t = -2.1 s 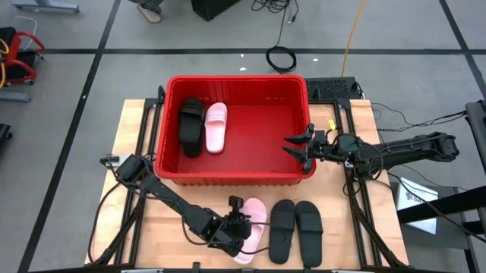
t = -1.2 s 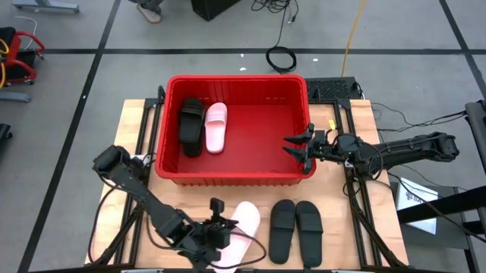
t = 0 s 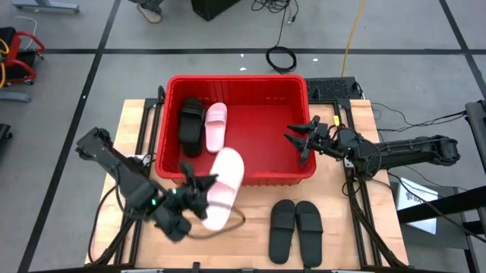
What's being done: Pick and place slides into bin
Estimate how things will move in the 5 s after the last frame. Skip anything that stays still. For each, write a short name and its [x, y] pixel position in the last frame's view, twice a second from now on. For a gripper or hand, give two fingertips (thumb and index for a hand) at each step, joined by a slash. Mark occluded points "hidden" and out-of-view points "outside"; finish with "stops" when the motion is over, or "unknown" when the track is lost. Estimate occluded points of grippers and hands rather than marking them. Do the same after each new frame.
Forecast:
pink slide: [223, 189] [221, 152] [220, 128] [218, 117] [219, 119] [217, 120] stops
robot's left gripper: [219, 177]/[219, 177] [212, 132]/[212, 133] [217, 114]/[217, 114] [214, 104]/[214, 105] [214, 107]/[214, 107] [214, 108]/[214, 108] [211, 108]/[211, 108] [209, 108]/[209, 109] [208, 110]/[210, 113] stops
robot's right gripper: [285, 132]/[288, 125] [285, 132]/[287, 125] [286, 126]/[289, 119] [287, 121]/[291, 115] [288, 118]/[292, 112] [284, 119]/[288, 113] stops

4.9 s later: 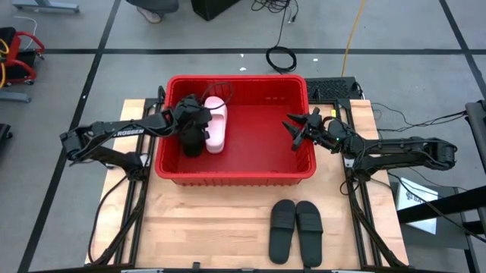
robot's left gripper: [211, 110]/[213, 115] [210, 114]/[212, 120] [212, 117]/[214, 124] [213, 127]/[214, 133] [213, 137]/[215, 144] [210, 149]/[212, 157] [205, 164]/[206, 171] [201, 172]/[202, 179] [200, 176]/[201, 184] stops
robot's right gripper: [283, 120]/[287, 114] [283, 120]/[287, 114] [281, 125]/[283, 119] [285, 141]/[284, 133] [292, 161]/[288, 152] [289, 193]/[284, 183] [275, 214]/[271, 203] [266, 232]/[264, 221] [264, 233]/[264, 222] [277, 239]/[275, 228] [282, 241]/[280, 231]

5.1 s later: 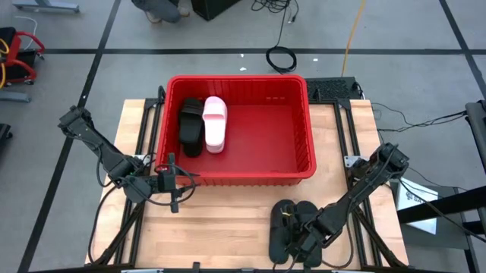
black slide: [282, 231] [282, 231] [282, 231] [283, 225] [285, 224] [284, 224] [278, 231] [270, 231] [261, 220] [255, 195] [253, 158]
robot's left gripper: [200, 176]/[201, 184] [200, 176]/[201, 184] [200, 176]/[201, 184] [200, 176]/[201, 184] [200, 176]/[201, 184] [200, 176]/[201, 184] [200, 176]/[201, 184] [200, 176]/[201, 184] [200, 176]/[201, 184] [201, 171]/[202, 179] [204, 154]/[206, 161]
robot's right gripper: [281, 241]/[279, 231] [282, 231]/[281, 222] [282, 227]/[281, 218] [285, 218]/[286, 210] [284, 214]/[284, 211] [284, 212]/[284, 212] [276, 217]/[276, 217] [265, 215]/[265, 215] [253, 206]/[253, 206] [251, 178]/[251, 178] [250, 139]/[250, 139]

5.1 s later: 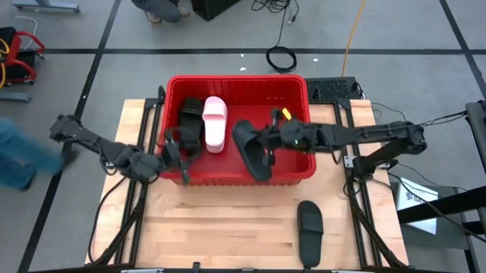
black slide: [252, 151] [253, 128] [251, 122] [247, 120] [246, 118] [243, 118] [241, 119] [240, 120] stops
hand on the right: outside outside outside outside [267, 271]/[270, 268] [262, 271]/[264, 266] [258, 271]/[261, 264] [255, 271]/[259, 266] [254, 271]/[257, 267] [253, 269]/[258, 263] [253, 269]/[260, 260]
robot's left gripper: [202, 146]/[205, 153] [197, 123]/[200, 130] [195, 108]/[199, 114] [200, 105]/[203, 111] [203, 104]/[206, 109] stops
robot's right gripper: [250, 133]/[250, 133] [256, 107]/[256, 107] [249, 107]/[249, 107] [246, 105]/[246, 105] [245, 103]/[245, 103] [242, 103]/[242, 103] [239, 103]/[239, 103] [239, 105]/[239, 105] [237, 110]/[237, 110] [236, 109]/[237, 108] [238, 112]/[240, 105]

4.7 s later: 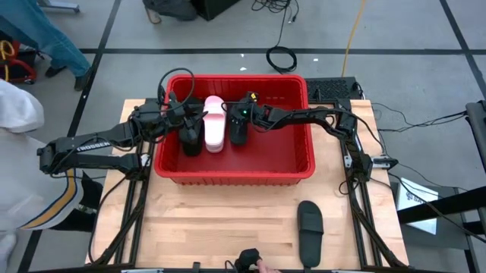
robot's left gripper: [204, 104]/[207, 111] [204, 105]/[207, 111] [204, 105]/[207, 111] [204, 105]/[208, 111] [204, 105]/[208, 111] [205, 106]/[208, 112] [205, 106]/[208, 112] [205, 106]/[208, 112] [205, 106]/[208, 113] [195, 107]/[198, 113] [191, 111]/[194, 118]
robot's right gripper: [236, 108]/[238, 105] [237, 112]/[240, 103] [237, 114]/[241, 105] [238, 111]/[242, 102] [235, 110]/[239, 102] [236, 119]/[239, 110] [233, 118]/[235, 109] [233, 120]/[235, 111] [234, 116]/[236, 107] [234, 120]/[236, 110] [235, 136]/[236, 125]

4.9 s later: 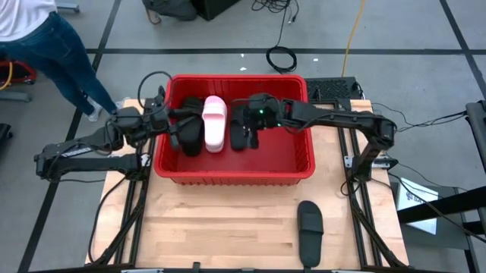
robot's left gripper: [192, 110]/[194, 116] [191, 119]/[193, 126] [194, 139]/[194, 147] [199, 163]/[197, 171] [202, 178]/[200, 186] [202, 185]/[200, 193] stops
robot's right gripper: [234, 131]/[236, 120] [237, 164]/[236, 152] [244, 197]/[242, 183] [264, 225]/[263, 211] [282, 241]/[282, 227] [300, 243]/[301, 231] [306, 234]/[307, 223] [311, 225]/[313, 215] [311, 221]/[312, 216] [311, 219]/[311, 218] [311, 220]/[311, 220]

